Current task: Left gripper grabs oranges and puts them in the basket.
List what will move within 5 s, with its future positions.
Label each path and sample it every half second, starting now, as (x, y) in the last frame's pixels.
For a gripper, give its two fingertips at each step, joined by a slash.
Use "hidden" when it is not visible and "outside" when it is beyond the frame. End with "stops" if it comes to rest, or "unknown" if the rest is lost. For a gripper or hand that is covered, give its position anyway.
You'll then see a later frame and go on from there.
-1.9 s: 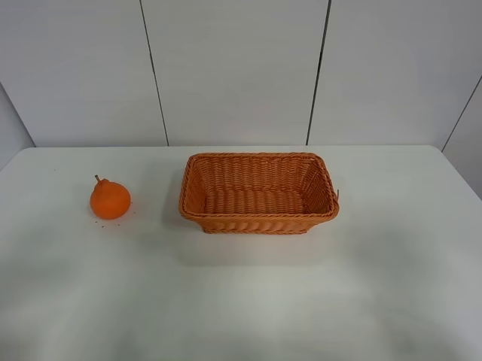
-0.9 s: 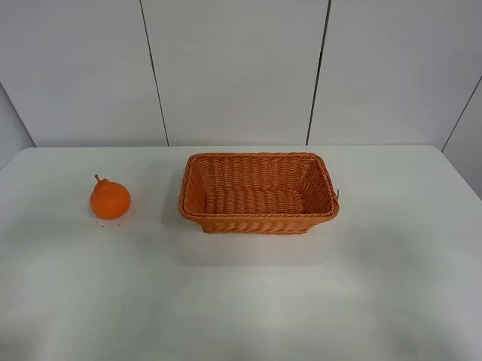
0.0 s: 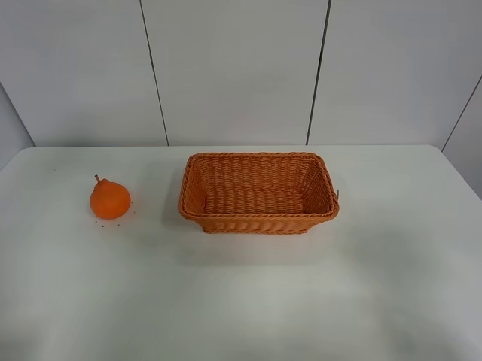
black left gripper: outside (0, 86)/(15, 82) (1, 88)/(53, 83) (40, 127)/(89, 124) (62, 160)/(105, 157) (68, 173)/(110, 169) (71, 182)/(112, 179) (73, 188)/(114, 184) (81, 188)/(121, 186) (93, 187)/(131, 188) (88, 185)/(128, 188)

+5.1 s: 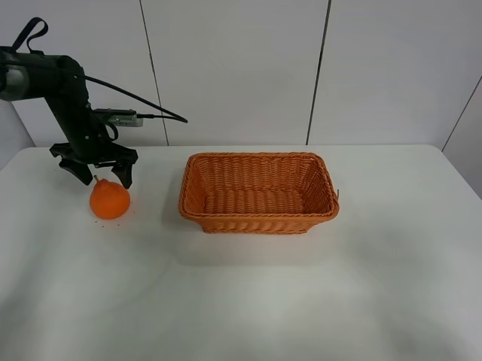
orange fruit with stem: (110, 199) (110, 199) (110, 199) (109, 201) (106, 203) (105, 204) (107, 201) (106, 181) (100, 149) (104, 130) (121, 119)
black left gripper: (87, 185)/(127, 188) (83, 185)/(124, 188) (86, 187)/(127, 189) (90, 196)/(129, 198) (89, 205)/(129, 208) (88, 207)/(129, 209) (94, 196)/(108, 204) (91, 176)/(103, 183) (83, 145)/(95, 152) (87, 127)/(100, 134) (105, 116)/(118, 123)

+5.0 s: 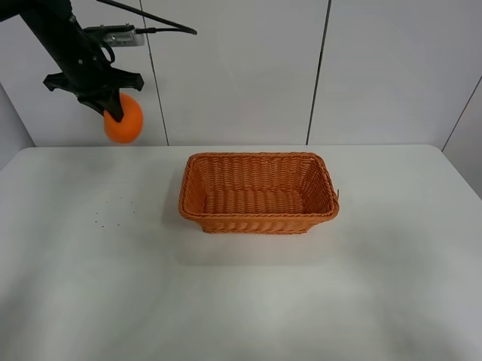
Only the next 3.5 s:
orange fruit with stem: (123, 118) (156, 119) (193, 135) (226, 157) (243, 173) (251, 188) (256, 194) (258, 193)
black left gripper: (106, 115)/(119, 122) (139, 116)/(151, 122) (177, 131)/(189, 139) (211, 152)/(222, 159) (229, 167)/(240, 176) (229, 179)/(251, 190) (221, 183)/(259, 197) (219, 185)/(257, 199)

